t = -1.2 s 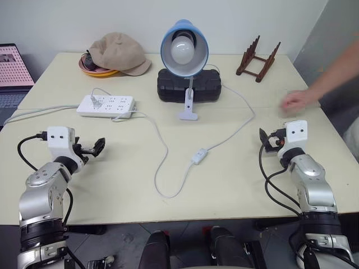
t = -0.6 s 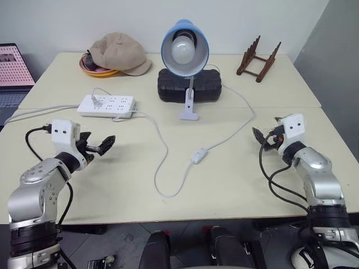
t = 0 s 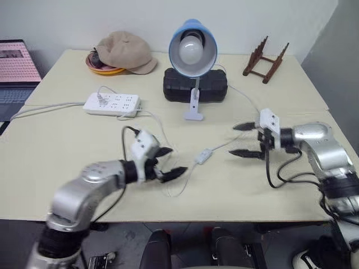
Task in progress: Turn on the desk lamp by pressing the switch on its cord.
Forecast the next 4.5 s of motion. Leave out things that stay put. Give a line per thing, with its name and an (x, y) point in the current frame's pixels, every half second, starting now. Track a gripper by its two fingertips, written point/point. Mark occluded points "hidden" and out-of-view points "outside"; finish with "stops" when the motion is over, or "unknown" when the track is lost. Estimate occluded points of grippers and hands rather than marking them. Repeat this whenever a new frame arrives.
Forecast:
white inline cord switch: (204, 156) (202, 155) (202, 155) (198, 146) (199, 143) (203, 143) (205, 143) (206, 143) (201, 145) (197, 147)
left gripper: (173, 150)/(187, 168) (187, 153)/(199, 165) (196, 155)/(203, 161) (192, 145)/(198, 153) (193, 143)/(200, 151) (197, 143)/(204, 150) (199, 143)/(206, 151) (199, 143)/(206, 151) (195, 142)/(202, 152) (191, 140)/(198, 153)
right gripper: (228, 151)/(233, 128) (237, 162)/(246, 141) (242, 163)/(256, 144) (217, 154)/(222, 153) (207, 149)/(211, 152) (203, 144)/(207, 148) (201, 142)/(205, 146) (204, 145)/(208, 146) (214, 152)/(224, 143) (224, 159)/(241, 140)

